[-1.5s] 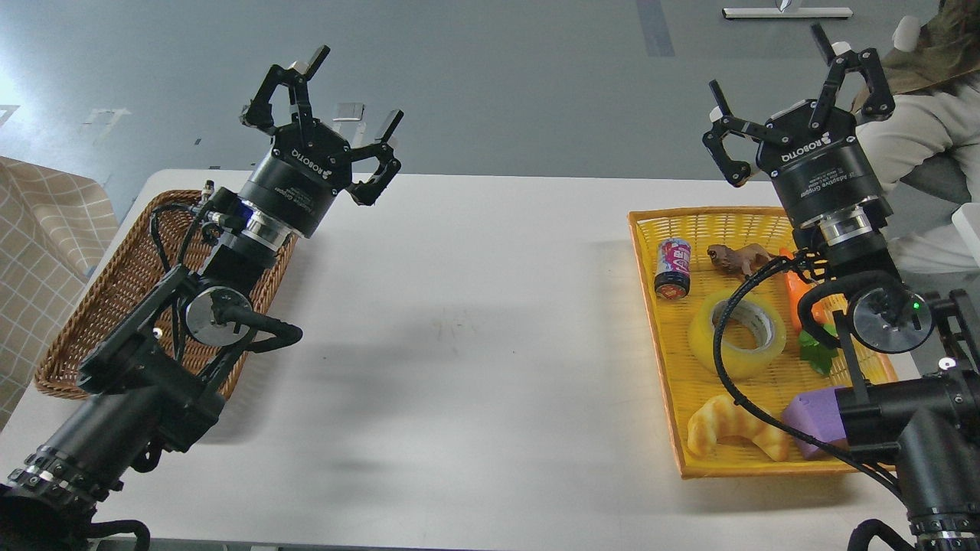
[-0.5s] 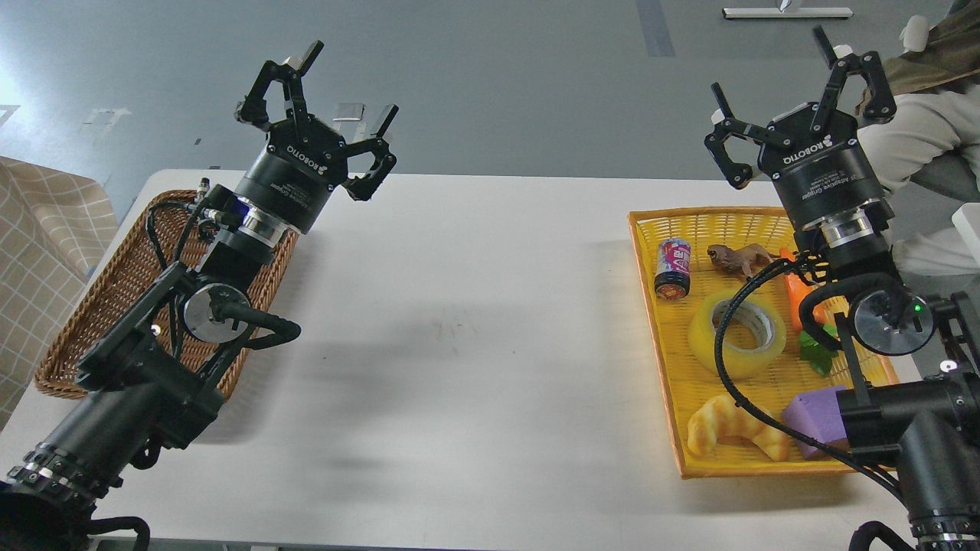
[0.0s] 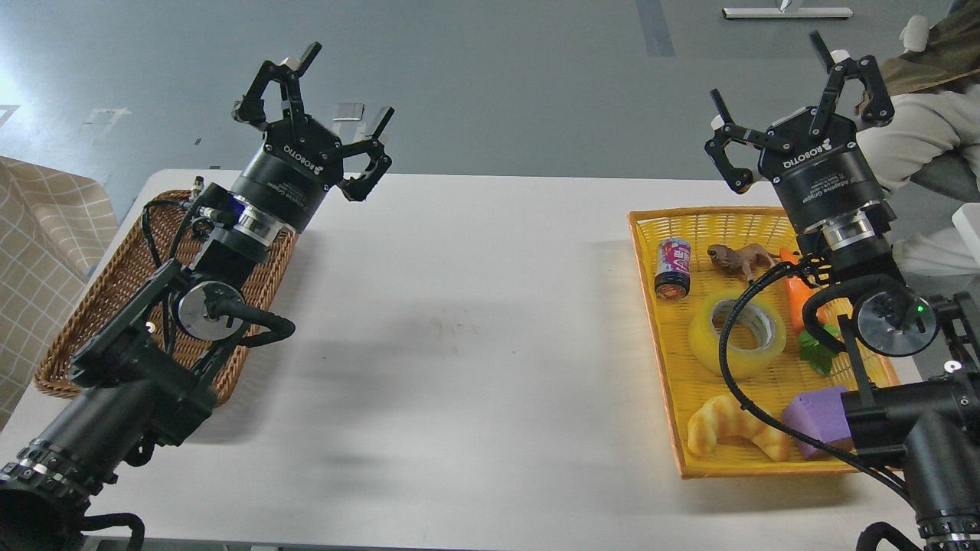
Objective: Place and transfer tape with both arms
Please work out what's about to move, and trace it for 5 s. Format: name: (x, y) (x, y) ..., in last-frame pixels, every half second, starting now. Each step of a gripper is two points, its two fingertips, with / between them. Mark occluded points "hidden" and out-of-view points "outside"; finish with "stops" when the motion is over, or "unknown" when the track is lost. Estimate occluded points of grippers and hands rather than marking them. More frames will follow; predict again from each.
robot's left gripper: (314, 49)/(382, 106) (303, 43)/(371, 100) (288, 40)/(356, 96) (290, 30)/(358, 88) (290, 20)/(359, 79) (288, 20)/(357, 79) (289, 22)/(358, 81) (289, 23)/(358, 82) stops
robot's right gripper: (816, 34)/(724, 86) (819, 27)/(729, 79) (832, 26)/(743, 81) (771, 63)/(746, 136) (780, 154)/(829, 181) (783, 239)/(848, 239) (756, 288)/(819, 280) (749, 304)/(808, 296) (742, 315)/(788, 308) (741, 324)/(775, 319) (762, 327)/(762, 327)

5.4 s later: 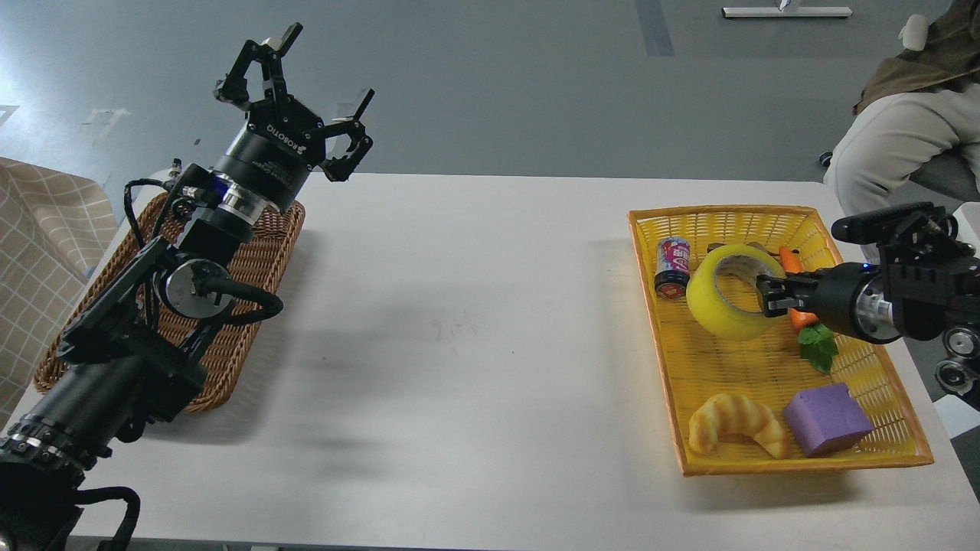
yellow tape roll: (737, 291) (738, 211) (591, 182) (512, 247) (480, 292) (497, 302) (504, 305) (506, 313) (508, 321) stops
robot's left gripper: (295, 29)/(362, 87) (298, 18)/(366, 77) (290, 14)/(359, 74) (289, 12)/(358, 73) (292, 13)/(362, 74) (292, 6)/(362, 68) (295, 6)/(366, 67) (295, 7)/(365, 68) (297, 7)/(367, 69) (297, 9)/(368, 70) (304, 12)/(373, 73)
robot's right gripper: (762, 286)/(762, 286) (768, 198)/(768, 198) (626, 170)/(626, 170) (521, 235)/(521, 235) (483, 286)/(483, 286) (522, 290)/(522, 290) (526, 293)/(526, 293) (525, 302)/(530, 301) (516, 311)/(542, 302) (495, 298)/(548, 282) (501, 230)/(557, 214)

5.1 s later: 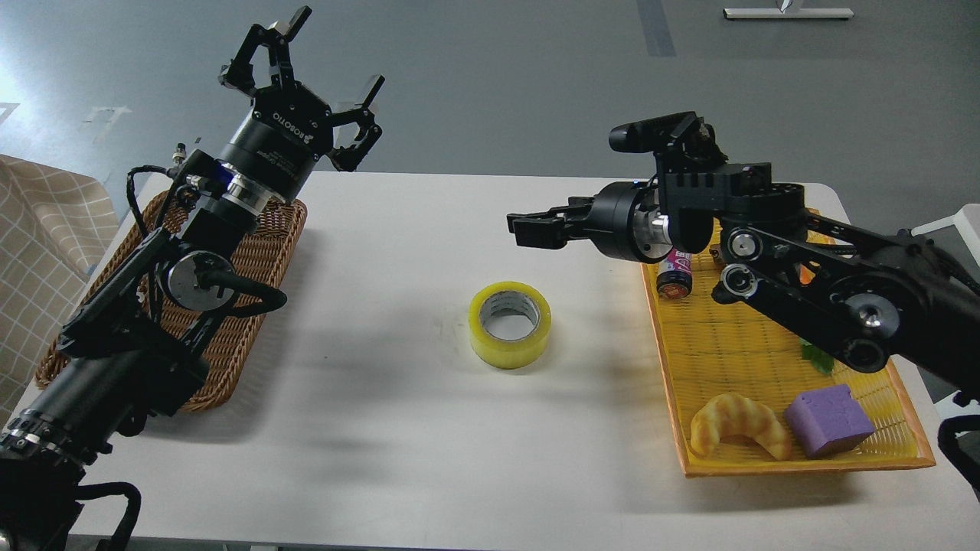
robot's left gripper: (305, 12)/(373, 74) (300, 12)/(367, 75) (325, 28)/(380, 94) (392, 42)/(416, 107) (482, 116)/(448, 130) (522, 246)/(475, 210) (523, 298)/(475, 264) (515, 308)/(469, 277) (509, 303)/(473, 280) (501, 315)/(469, 292) (490, 305)/(490, 305)
robot's right gripper: (513, 221)/(569, 207) (625, 115)/(669, 140) outside/(729, 51) outside/(740, 28) (870, 63)/(780, 118) (918, 94)/(823, 142) (915, 102)/(821, 148) (910, 122)/(818, 167) stops

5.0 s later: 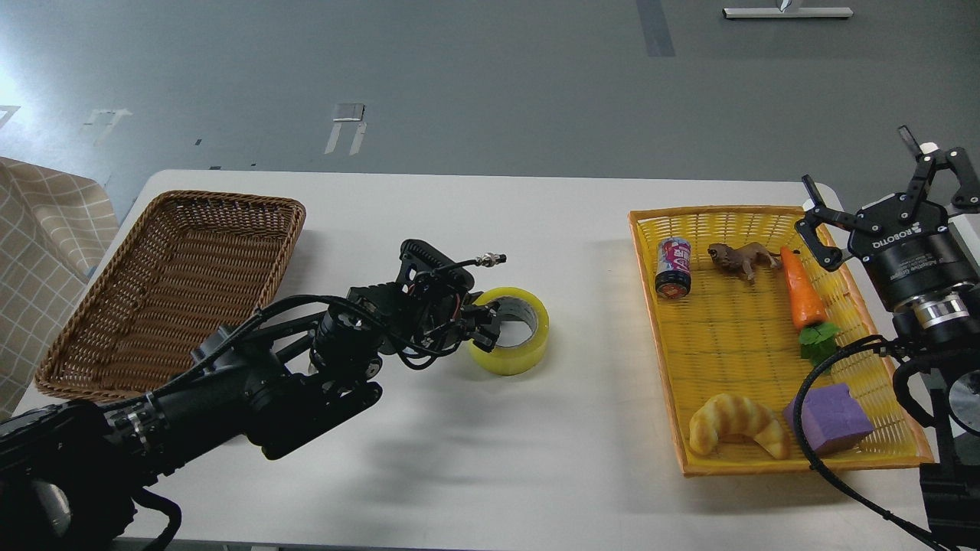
yellow tape roll: (508, 331) (421, 252) (305, 185) (245, 235) (186, 285) (171, 312) stops
robot's left gripper: (490, 304)/(490, 304) (438, 224)/(438, 224) (280, 162)/(280, 162) (175, 199)/(175, 199) (145, 265)/(145, 265) (144, 296)/(142, 296) (160, 261)/(100, 268) (220, 57)/(212, 115) outside/(335, 26) (337, 8)/(395, 84) (352, 12)/(412, 85)
robot's right gripper: (905, 128)/(815, 172) (900, 128)/(810, 171) (870, 133)/(783, 174) (847, 141)/(763, 182) (841, 149)/(759, 189) (839, 149)/(757, 189) (841, 149)/(759, 189) (847, 129)/(762, 171) (854, 31)/(759, 84) (782, 24)/(705, 86) (774, 31)/(698, 92)

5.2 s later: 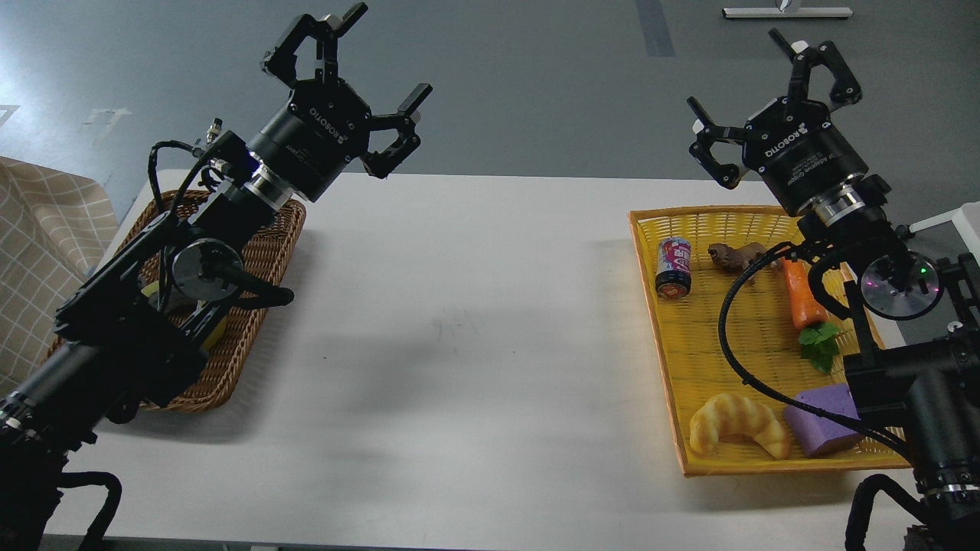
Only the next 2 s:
robot's left gripper: (364, 7)/(425, 80) outside/(434, 69) (366, 1)/(429, 72) (380, 3)/(444, 73) (380, 9)/(443, 79)
robot's right gripper: (773, 32)/(696, 93) (781, 23)/(701, 83) (796, 23)/(712, 82) (787, 27)/(705, 85) (787, 34)/(705, 91)

